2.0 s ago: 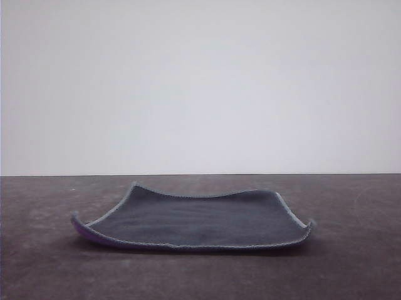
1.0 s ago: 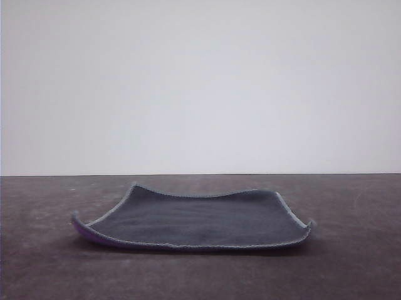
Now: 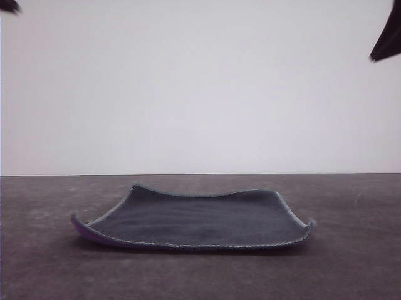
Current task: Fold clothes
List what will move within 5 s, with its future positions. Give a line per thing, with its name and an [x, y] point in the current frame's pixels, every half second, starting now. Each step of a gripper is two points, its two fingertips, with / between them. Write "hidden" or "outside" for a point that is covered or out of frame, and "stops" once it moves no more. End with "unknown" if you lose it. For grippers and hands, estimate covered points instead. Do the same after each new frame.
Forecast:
purple and gray cloth: [198, 223] [198, 223] [198, 223] [198, 223] [198, 222] [198, 222] [198, 221] [199, 220] [201, 214] [196, 209] [195, 210]
robot's left gripper: [34, 25]/[34, 25] [81, 125]/[81, 125] [73, 135]/[93, 117] [111, 157]/[130, 140] [126, 190]/[144, 174] [138, 191]/[155, 176] [145, 185]/[145, 185] [144, 188]/[144, 188] [137, 190]/[138, 190] [129, 161]/[129, 161] [118, 166]/[118, 166]
robot's right gripper: [365, 69]/[365, 69] [347, 119]/[348, 119] [332, 111]/[357, 127] [292, 155]/[313, 173] [262, 175]/[281, 194] [252, 187]/[266, 201] [257, 191]/[258, 191] [256, 184]/[257, 185] [268, 184]/[268, 184] [280, 179]/[280, 179] [277, 180]/[279, 183]

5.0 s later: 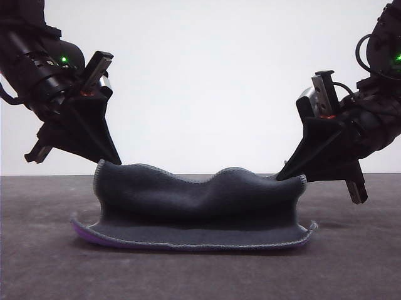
purple and gray cloth: [195, 210] [195, 227] [195, 227] [195, 227] [191, 226] [183, 223] [176, 221] [157, 214] [141, 210] [140, 214] [139, 218]
robot's left gripper: [120, 165]/[120, 165] [100, 183]/[127, 150] [81, 147]/[108, 118] [14, 116]/[46, 92] [7, 116]/[39, 93] stops
robot's right gripper: [278, 181]/[278, 181] [269, 155]/[284, 193] [291, 116]/[307, 152] [365, 60]/[393, 89] [324, 175]/[356, 208] [285, 218]/[291, 224] [237, 185]/[237, 185] [147, 181]/[147, 181] [103, 176]/[105, 179] [96, 162]/[117, 190] [238, 120]/[261, 130]

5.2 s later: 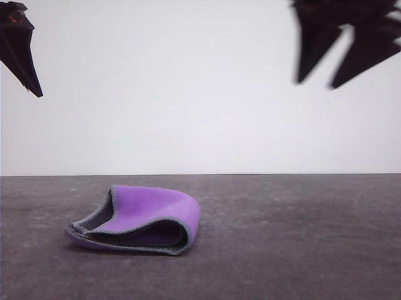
robot's left gripper: outside/[33, 99] outside/[32, 99] [15, 110]/[15, 109] [12, 106]/[13, 106] outside outside outside stops
robot's right gripper: [299, 86]/[324, 90] outside outside outside outside outside outside outside outside outside outside

